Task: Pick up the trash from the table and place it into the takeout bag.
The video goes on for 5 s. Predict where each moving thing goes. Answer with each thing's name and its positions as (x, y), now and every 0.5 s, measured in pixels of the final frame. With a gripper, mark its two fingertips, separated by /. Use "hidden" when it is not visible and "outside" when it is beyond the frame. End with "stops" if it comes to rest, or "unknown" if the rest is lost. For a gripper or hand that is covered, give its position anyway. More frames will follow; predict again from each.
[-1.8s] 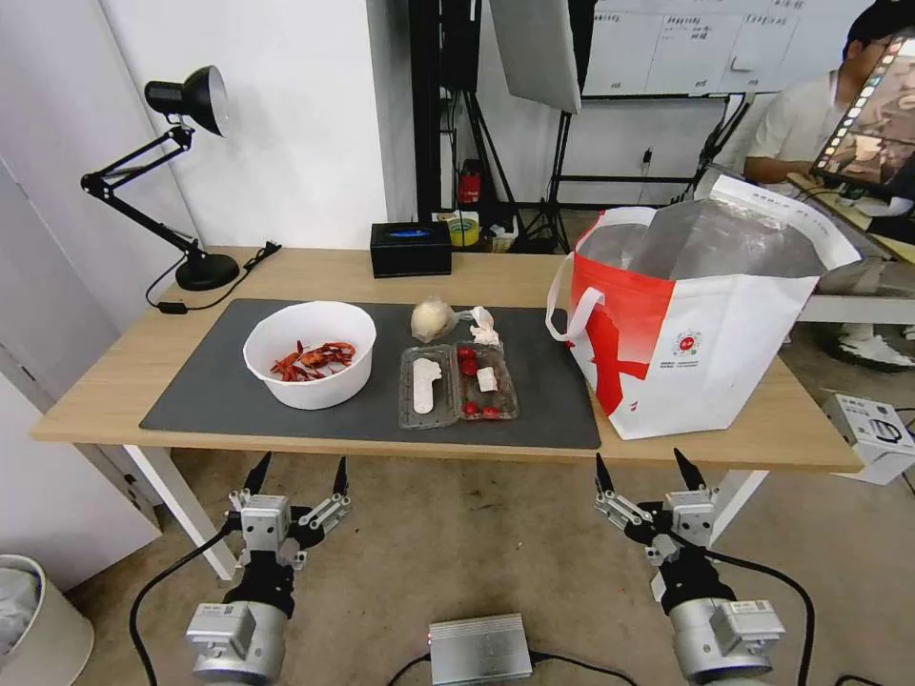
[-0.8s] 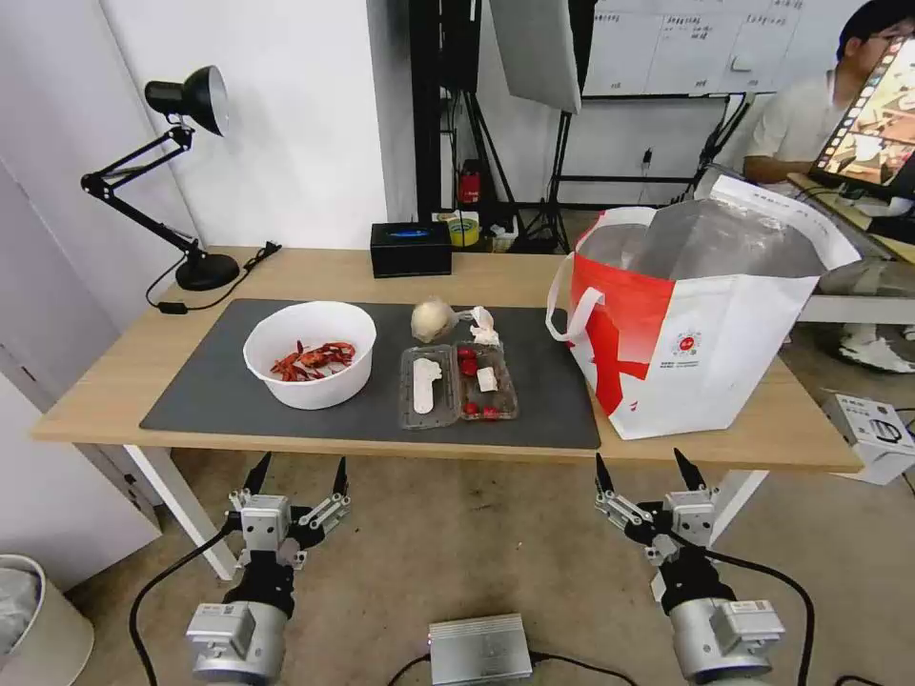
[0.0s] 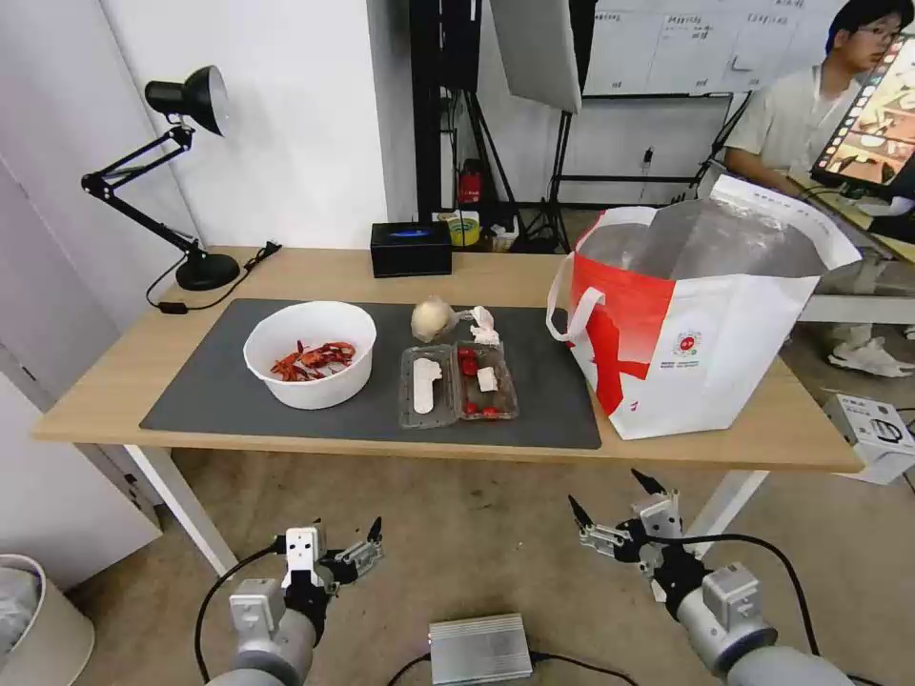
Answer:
robot's left gripper: (317, 521)/(380, 517) (306, 498)/(372, 492) (303, 489)/(369, 483) (319, 483)/(378, 468) (372, 487)/(414, 456) (411, 469)/(432, 425) (402, 460)/(421, 414) (396, 457)/(417, 411) (398, 453)/(419, 407) (396, 451)/(418, 405) (411, 440)/(432, 394)
robot's right gripper: (634, 473)/(571, 499) (637, 457)/(571, 484) (637, 455)/(571, 482) (636, 446)/(570, 474) (635, 445)/(569, 472) (634, 446)/(569, 472) (631, 446)/(567, 472) (626, 445)/(562, 471) stops

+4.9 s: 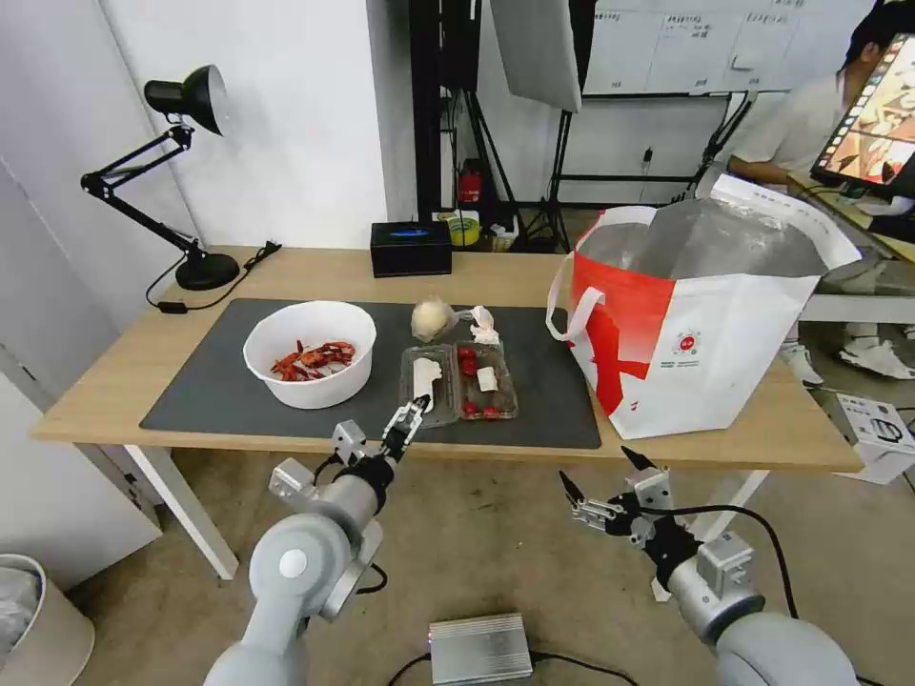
robot's left gripper: (407, 441)/(429, 395) (425, 447)/(449, 400) (438, 436)/(463, 391) (443, 436)/(468, 391) (449, 435)/(474, 389) (448, 432)/(472, 386) (442, 428)/(465, 381) (442, 422)/(465, 375) (439, 413)/(461, 366) (436, 404)/(458, 358) (435, 395)/(454, 348)

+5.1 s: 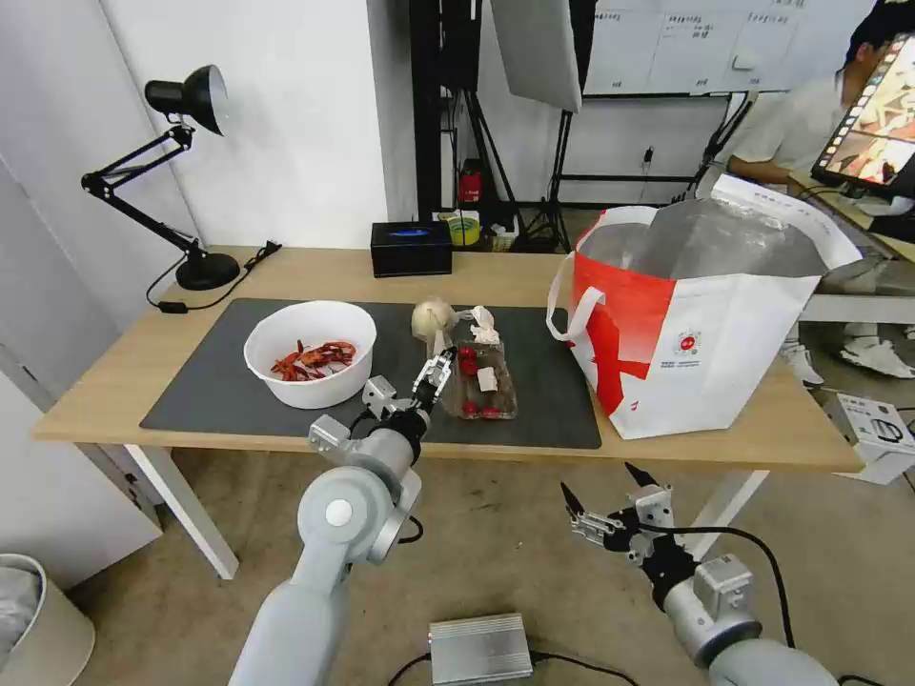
robot's left gripper: (436, 395)/(455, 348) (446, 393)/(465, 346) (471, 394)/(492, 347) (468, 386)/(495, 343) (461, 356)/(490, 359) (515, 365)/(515, 365) (509, 374)/(509, 374) (501, 380)/(502, 380) (506, 383)/(506, 384) stops
robot's right gripper: (628, 468)/(564, 488) (630, 470)/(566, 490) (634, 470)/(569, 490) (638, 471)/(571, 490) (636, 473)/(570, 492) (641, 468)/(574, 483) (628, 455)/(567, 459) (613, 431)/(569, 414) (597, 400)/(567, 371) (574, 384)/(543, 354) (555, 378)/(523, 348)

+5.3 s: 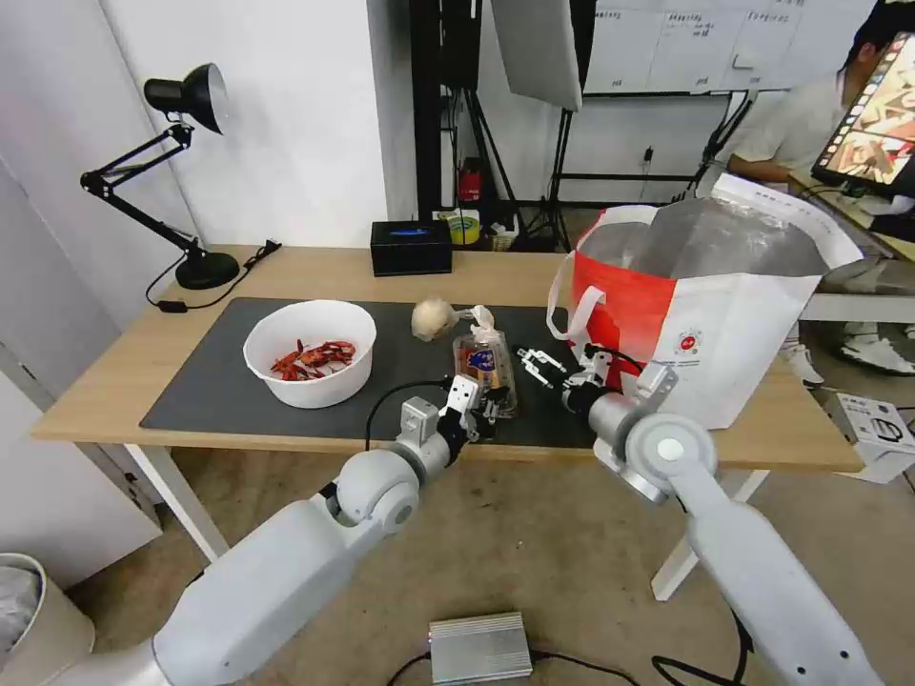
robot's left gripper: (507, 389)/(508, 389) (510, 391)/(510, 391) (512, 389)/(512, 389) (515, 391)/(515, 391) (518, 393)/(518, 393) (521, 395)/(521, 395) (523, 394)/(523, 394) (525, 393)/(526, 394) (512, 389)/(512, 389) (471, 393)/(472, 394) (436, 397)/(436, 397)
robot's right gripper: (546, 378)/(512, 349) (527, 375)/(491, 347) (514, 372)/(476, 347) (510, 376)/(471, 351) (506, 377)/(467, 353) (502, 380)/(468, 359) (489, 376)/(474, 367) (488, 373)/(487, 373) (489, 373)/(489, 373) (492, 371)/(492, 371) (487, 362)/(487, 362)

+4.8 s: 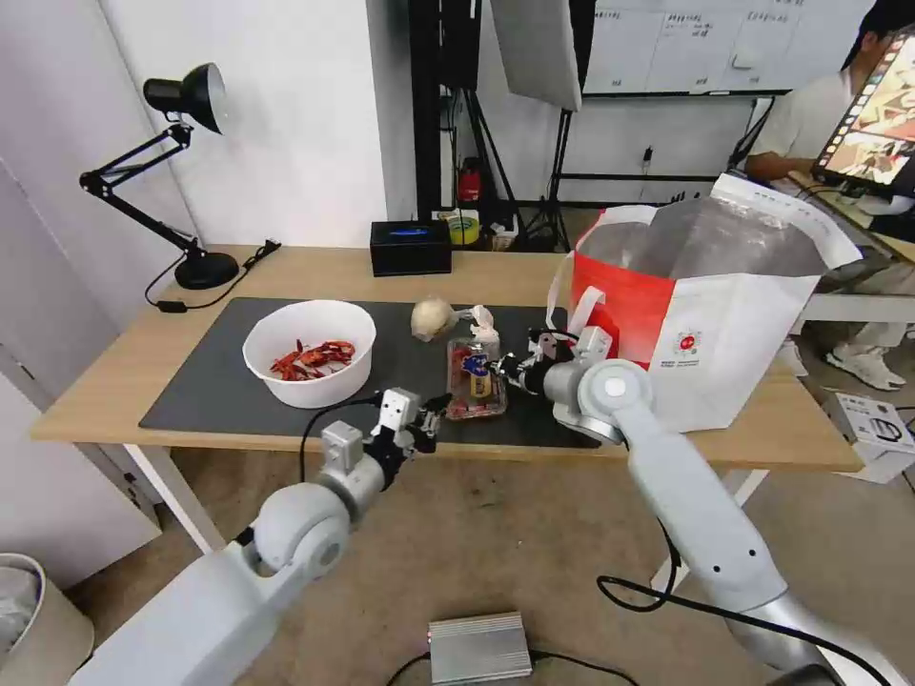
clear plastic clamshell box: (476, 377) (475, 373) (478, 354) (488, 314) (525, 253) (591, 206) (659, 184) (681, 212) (678, 240) hidden hidden
robot's left gripper: (445, 396)/(445, 396) (424, 400)/(436, 404) (400, 403)/(444, 415) (379, 415)/(436, 429) (381, 414)/(438, 428) (382, 417)/(439, 430) stops
robot's right gripper: (487, 366)/(487, 366) (485, 358)/(484, 358) (488, 342)/(487, 342) (497, 294)/(497, 294) (540, 221)/(540, 221) (617, 177)/(616, 177) (684, 155)/(684, 155) (709, 193)/(709, 193) (700, 225)/(700, 225) (709, 239)/(688, 221) (714, 236)/(674, 198)

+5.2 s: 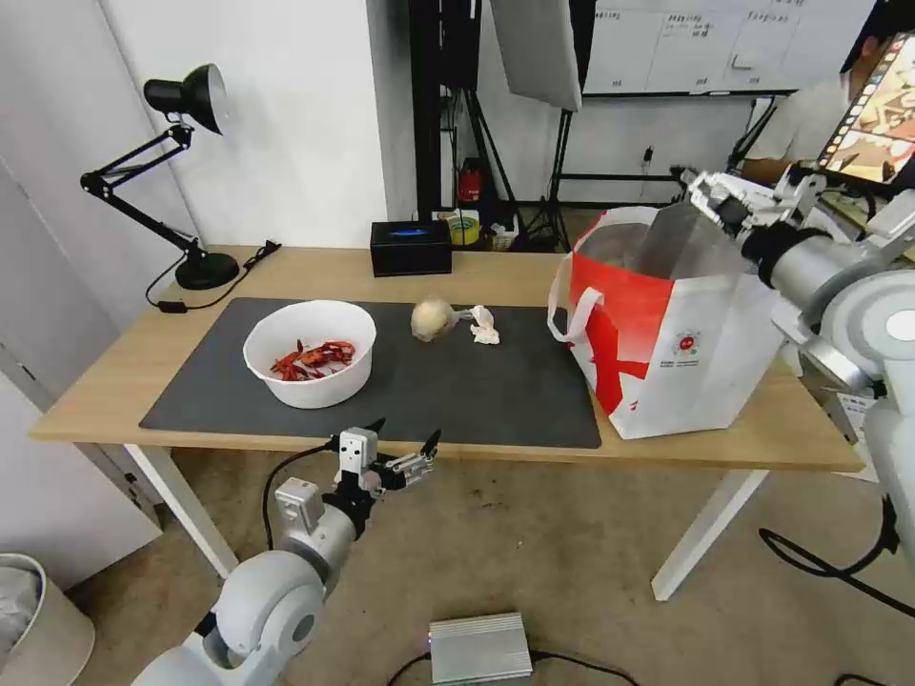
robot's left gripper: (381, 421)/(439, 433) (367, 421)/(423, 433) (355, 423)/(412, 435) (359, 426)/(416, 439) (354, 424)/(412, 436) (339, 421)/(397, 433) (337, 423)/(395, 434) (333, 426)/(391, 437) (327, 436)/(385, 446) (332, 428)/(391, 440) (336, 428)/(396, 439)
robot's right gripper: (711, 203)/(675, 162) (657, 269)/(603, 269) (625, 340)/(567, 369) (647, 299)/(582, 327) (634, 336)/(570, 364) (619, 394)/(559, 413) (619, 410)/(561, 426) (614, 421)/(557, 437) (592, 432)/(535, 447) (586, 419)/(530, 432) (530, 358)/(478, 370)

